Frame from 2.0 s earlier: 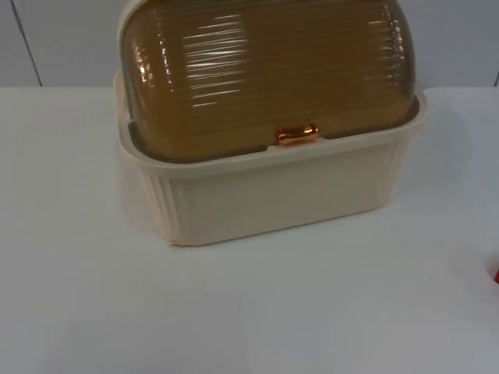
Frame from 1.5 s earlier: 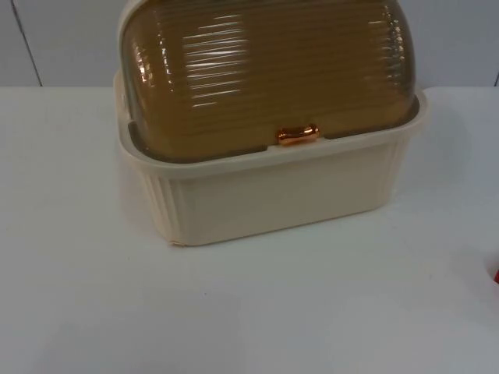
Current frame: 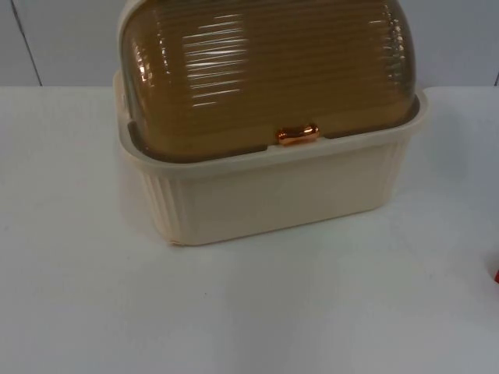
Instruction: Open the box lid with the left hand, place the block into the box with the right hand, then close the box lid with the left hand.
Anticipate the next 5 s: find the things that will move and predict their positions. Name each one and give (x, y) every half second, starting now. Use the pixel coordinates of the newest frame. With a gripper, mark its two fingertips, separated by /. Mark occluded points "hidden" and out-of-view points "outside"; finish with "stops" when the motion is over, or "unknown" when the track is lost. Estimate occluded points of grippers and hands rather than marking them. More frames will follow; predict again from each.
robot's left gripper: outside outside (137, 7)/(204, 76) outside/(314, 105) (319, 79)/(313, 180) (254, 85)/(269, 178) (277, 69)/(288, 162) (306, 113)/(315, 176) (309, 158)/(310, 159) (296, 149)/(296, 149) (318, 169)/(318, 169)

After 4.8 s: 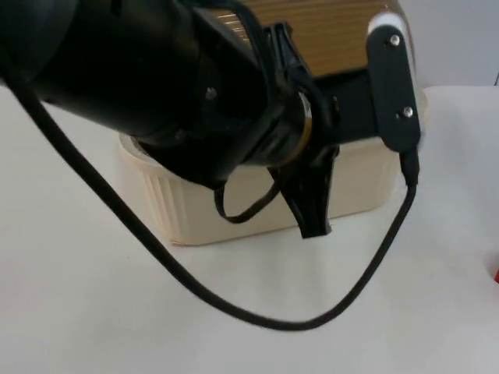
ribbed amber box lid: (267, 73) (267, 73) (267, 73) (267, 72) (267, 65) (267, 52) (264, 31) (262, 22) stops
robot's left gripper: (320, 148)/(320, 148) (313, 164)/(313, 164) (306, 157)/(306, 157) (300, 155)/(300, 155) (297, 153)/(297, 153) (291, 119)/(291, 119) (274, 52)/(274, 52) (259, 16)/(259, 16) (302, 42)/(302, 42) outside outside

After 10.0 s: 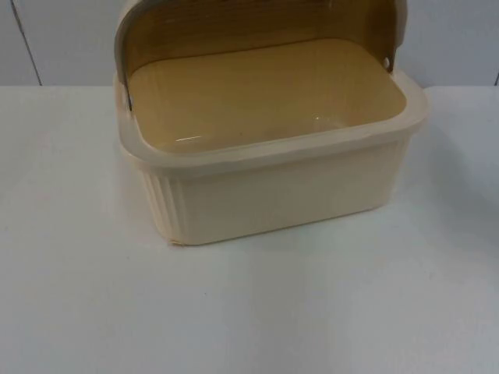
red block: hidden hidden (474, 5) (415, 19) (355, 49) (322, 82) hidden hidden hidden hidden hidden
robot's right gripper: outside outside outside (399, 30)/(437, 18) (331, 57)/(363, 46) (304, 101)/(334, 88) (299, 102)/(328, 89) (285, 104)/(340, 83) (296, 107)/(354, 85) (362, 121)/(428, 97) (435, 78)/outside

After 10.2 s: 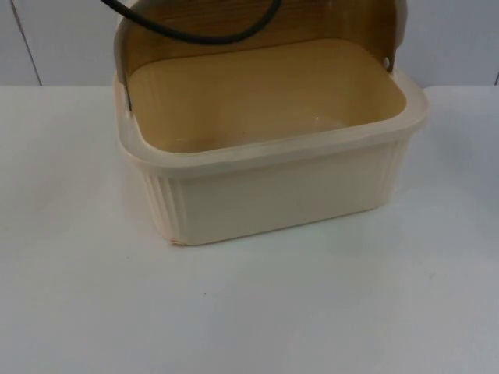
ribbed amber box lid: (261, 24) (261, 24) (261, 24) (262, 27) (265, 51) (267, 70) stops
robot's left gripper: outside outside outside outside (295, 45)/(295, 45) (300, 126)/(300, 127) (313, 0)/(313, 0) outside outside outside outside

